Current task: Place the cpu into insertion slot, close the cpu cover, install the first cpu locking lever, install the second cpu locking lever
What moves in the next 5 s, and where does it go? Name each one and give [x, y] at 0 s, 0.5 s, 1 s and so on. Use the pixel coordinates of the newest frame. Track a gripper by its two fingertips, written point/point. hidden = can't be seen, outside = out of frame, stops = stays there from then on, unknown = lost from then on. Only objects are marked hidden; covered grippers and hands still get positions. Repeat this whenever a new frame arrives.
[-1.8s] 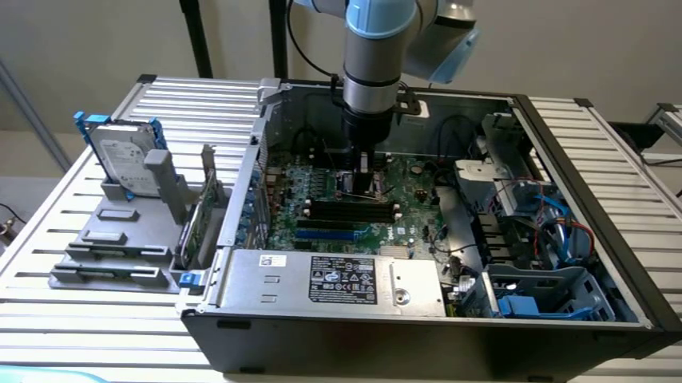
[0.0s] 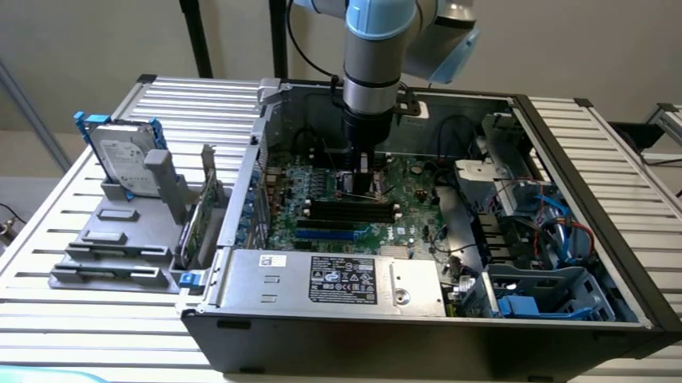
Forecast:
gripper: [357, 198]/[357, 178] [357, 198]/[357, 178] [358, 195]/[357, 174] [356, 189]/[356, 173] [349, 183]/[349, 174] [339, 178]/[339, 177] [334, 177]/[334, 177] [334, 177]/[334, 177] [334, 177]/[334, 177] [335, 177]/[335, 177] [342, 175]/[342, 175]

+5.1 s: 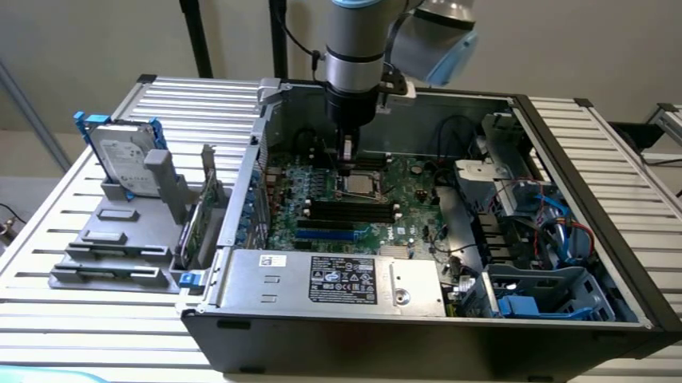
gripper: [345, 175]/[345, 175] [357, 173]/[357, 173] [370, 170]/[370, 170] [383, 166]/[383, 166] [397, 163]/[397, 163] [410, 161]/[410, 161] [419, 163]/[419, 162] [419, 167]/[419, 167] [418, 172]/[418, 172] [411, 172]/[411, 172] [405, 172]/[405, 171]

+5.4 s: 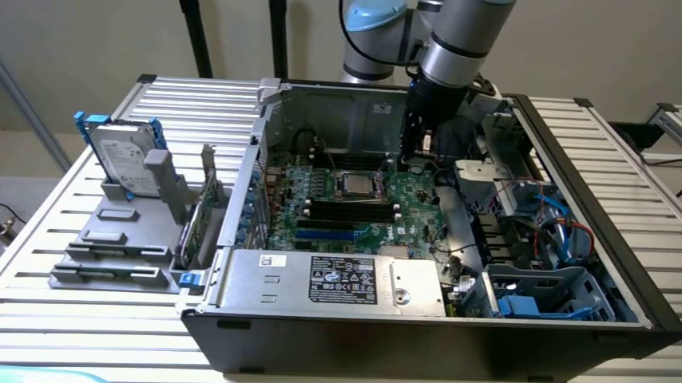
metal CPU socket cover: [386, 173] [381, 173] [373, 177] [361, 183] stops
gripper: [400, 171]/[400, 171] [394, 171]/[393, 171] [386, 170]/[386, 170] [379, 170]/[379, 170] [371, 169]/[371, 169] [362, 169]/[362, 168] [353, 168]/[353, 168] [345, 169]/[345, 168] [338, 169]/[338, 169] stops

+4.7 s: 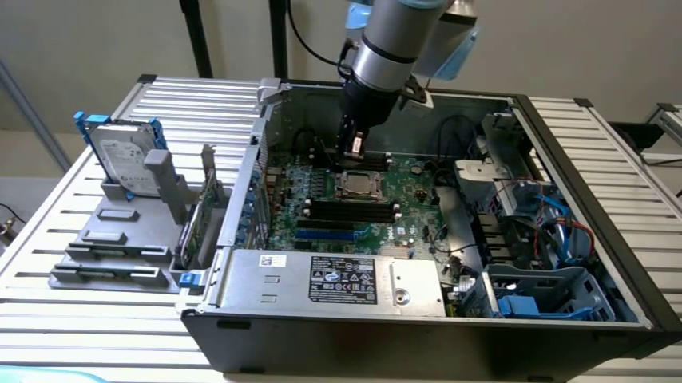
gripper: [337, 172]/[337, 172] [337, 175]/[337, 175] [337, 177]/[337, 177] [337, 179]/[337, 179] [337, 181]/[337, 181] [337, 183]/[337, 183] [337, 185]/[337, 185] [336, 186]/[336, 185] [335, 183]/[336, 182] [333, 183]/[333, 183] [325, 184]/[325, 184]

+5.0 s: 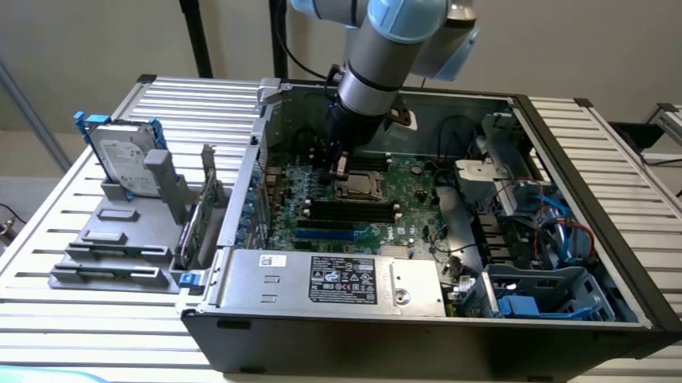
gripper: [325, 184]/[325, 184] [321, 183]/[321, 183] [321, 183]/[321, 183] [321, 183]/[321, 183] [321, 183]/[321, 182] [319, 180]/[319, 180] [317, 176]/[318, 176] [317, 172]/[317, 172] [317, 170]/[318, 169] [318, 166]/[318, 165] [317, 164]/[317, 164]

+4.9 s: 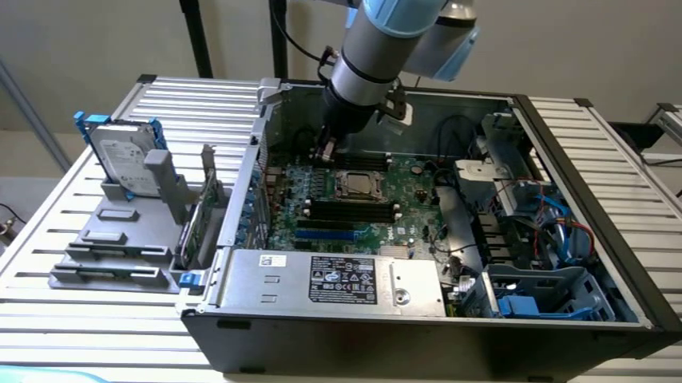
gripper: [317, 164]/[317, 164] [315, 164]/[315, 163] [314, 162]/[314, 162] [313, 159]/[313, 159] [313, 156]/[313, 156] [314, 154]/[314, 154] [315, 153]/[315, 153] [314, 152]/[314, 152] [309, 152]/[310, 151] stops

